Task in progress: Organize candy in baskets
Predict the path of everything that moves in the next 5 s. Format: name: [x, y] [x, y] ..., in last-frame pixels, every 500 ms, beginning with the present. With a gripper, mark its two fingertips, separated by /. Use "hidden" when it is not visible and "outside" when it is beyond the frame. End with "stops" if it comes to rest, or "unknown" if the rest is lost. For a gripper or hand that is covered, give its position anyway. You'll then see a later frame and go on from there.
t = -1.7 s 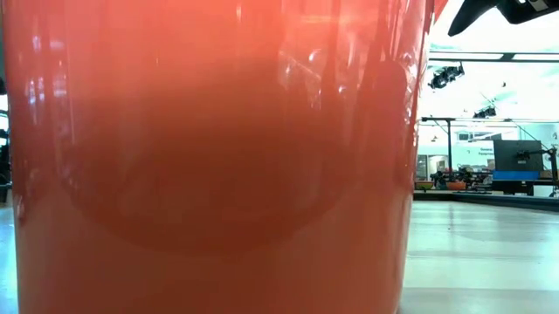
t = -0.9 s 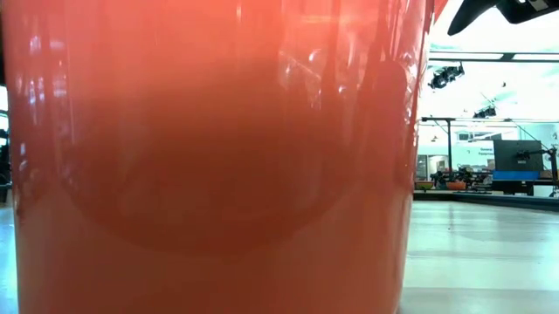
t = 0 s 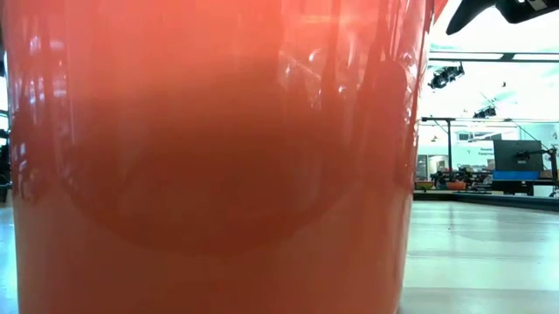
right gripper: [447, 34]/[425, 17] [429, 32]/[411, 17] [411, 31]/[397, 17] outside outside outside outside outside outside outside outside

